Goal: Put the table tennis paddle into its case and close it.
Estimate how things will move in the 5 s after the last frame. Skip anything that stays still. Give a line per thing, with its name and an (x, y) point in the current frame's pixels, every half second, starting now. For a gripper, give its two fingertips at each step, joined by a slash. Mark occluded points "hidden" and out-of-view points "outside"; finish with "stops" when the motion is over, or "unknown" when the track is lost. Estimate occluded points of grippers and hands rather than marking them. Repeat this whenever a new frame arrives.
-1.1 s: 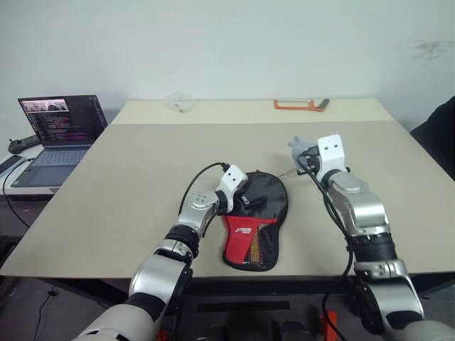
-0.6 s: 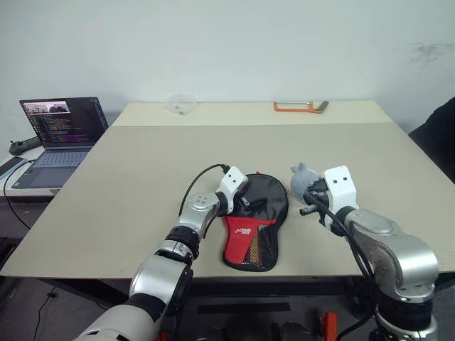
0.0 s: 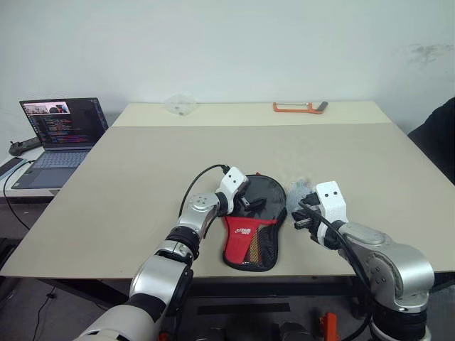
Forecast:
blue-grey plush zipper charm: (303, 198) (305, 202) (309, 205) (309, 205) (309, 206) (319, 213) (322, 245) (322, 280) (320, 301) (324, 284) (328, 267)
red and black paddle case: (255, 221) (255, 222) (257, 224) (257, 224) (257, 224) (259, 225) (264, 227) (271, 229) (276, 231) (272, 230) (268, 229)
left gripper: (266, 202)/(264, 200) (267, 203)/(265, 201) (269, 205)/(267, 203) (269, 205)/(267, 203) (274, 215)/(272, 212) (277, 218)/(276, 215) (284, 221)/(282, 218) (292, 224)/(291, 221) (296, 225)/(295, 223) (284, 220)/(282, 217) (272, 214)/(270, 212)
right gripper: (292, 213)/(304, 200) (291, 207)/(309, 197) (304, 184)/(328, 183) (298, 196)/(313, 198) (301, 202)/(309, 201) (311, 209)/(317, 208) (314, 241)/(321, 239) (314, 276)/(322, 272) (310, 291)/(320, 286) (308, 254)/(323, 246) (305, 218)/(325, 206)

